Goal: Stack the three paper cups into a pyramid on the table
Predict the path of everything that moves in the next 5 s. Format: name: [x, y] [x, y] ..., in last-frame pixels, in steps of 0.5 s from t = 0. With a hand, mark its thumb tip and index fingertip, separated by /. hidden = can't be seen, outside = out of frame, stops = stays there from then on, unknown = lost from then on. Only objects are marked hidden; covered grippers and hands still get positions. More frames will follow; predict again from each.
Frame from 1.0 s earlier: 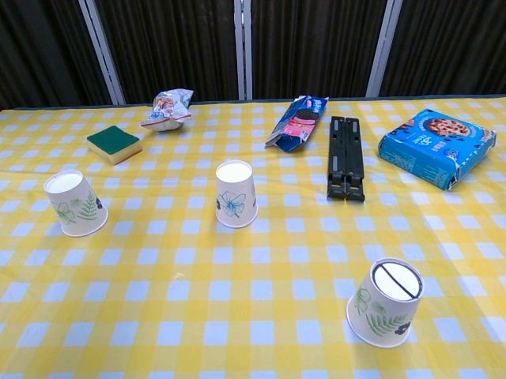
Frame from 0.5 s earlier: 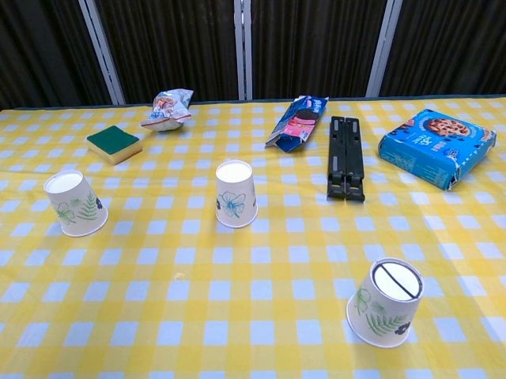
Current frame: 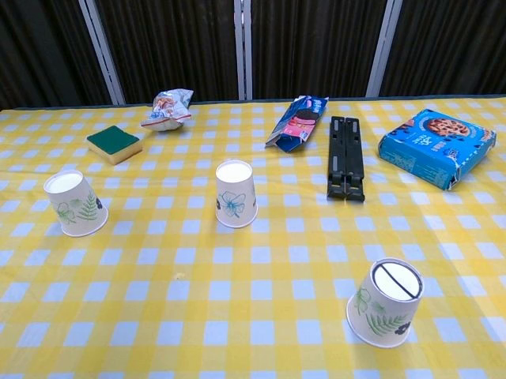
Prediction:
paper cup with green flower and fern: [76, 203] [76, 203] [76, 203] [77, 196] [145, 168] [201, 180] [206, 190] stops
paper cup with blue flower: [236, 194] [236, 194] [236, 194] [236, 194] [236, 194] [247, 195] stops
left robot hand: outside [22, 188]/[61, 140] [56, 203]/[89, 168] [61, 194]/[85, 171] [130, 167]/[153, 144] [189, 178]/[210, 156] [188, 194]/[222, 128] [103, 177]/[138, 94] outside outside outside
right robot hand: outside outside outside outside outside outside outside outside outside [473, 278]/[389, 184] [434, 306]/[356, 217]

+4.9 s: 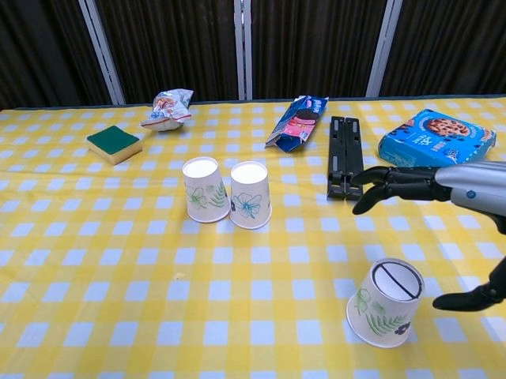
paper cup with black line on its base: [385, 303] [385, 303] [386, 304] [391, 290] [376, 212] [318, 146] [267, 122] [238, 139] [228, 151] [228, 145] [228, 146]
right robot hand: [434, 303]/[355, 212] [433, 314]/[363, 237] [431, 314]/[380, 258] [422, 295]/[387, 250] [403, 215]/[376, 173] [339, 144]/[322, 106] [282, 118]/[269, 82] [248, 135]/[238, 102] [231, 147]/[222, 115] [231, 141]/[222, 109] [230, 142]/[221, 111]

